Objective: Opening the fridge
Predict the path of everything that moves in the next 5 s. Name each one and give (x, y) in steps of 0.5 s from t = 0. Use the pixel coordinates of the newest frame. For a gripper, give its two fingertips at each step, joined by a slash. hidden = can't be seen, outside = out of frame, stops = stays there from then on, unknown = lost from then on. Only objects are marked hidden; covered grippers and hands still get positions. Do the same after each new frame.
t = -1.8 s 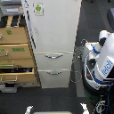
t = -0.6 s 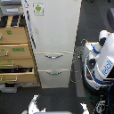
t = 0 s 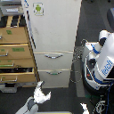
left gripper: (44, 82)/(50, 92) (41, 75)/(49, 82) (39, 68)/(48, 73) (37, 61)/(46, 63) (34, 53)/(44, 55) (32, 46)/(43, 47) (29, 35)/(39, 37) (26, 29)/(37, 31) (27, 29)/(36, 31) (29, 30)/(35, 31) (29, 33)/(34, 34)

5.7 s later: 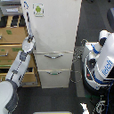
white fridge door: (52, 24) (50, 29) (53, 35) (63, 40) (76, 44) (85, 45) (90, 43) (93, 42) (95, 40) (97, 38) (97, 37)
left gripper: (30, 36)/(32, 37) (32, 46)/(35, 48) (24, 50)/(27, 52) (28, 83)/(30, 92) (44, 87)/(48, 100) (56, 79)/(59, 94) (75, 77)/(77, 90) (89, 75)/(91, 88) (100, 73)/(102, 87) (111, 71)/(112, 85) (111, 63)/(112, 77)

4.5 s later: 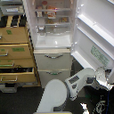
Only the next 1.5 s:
left gripper: (111, 71)/(112, 85) (111, 63)/(112, 77) (100, 53)/(104, 65) (89, 51)/(92, 61)

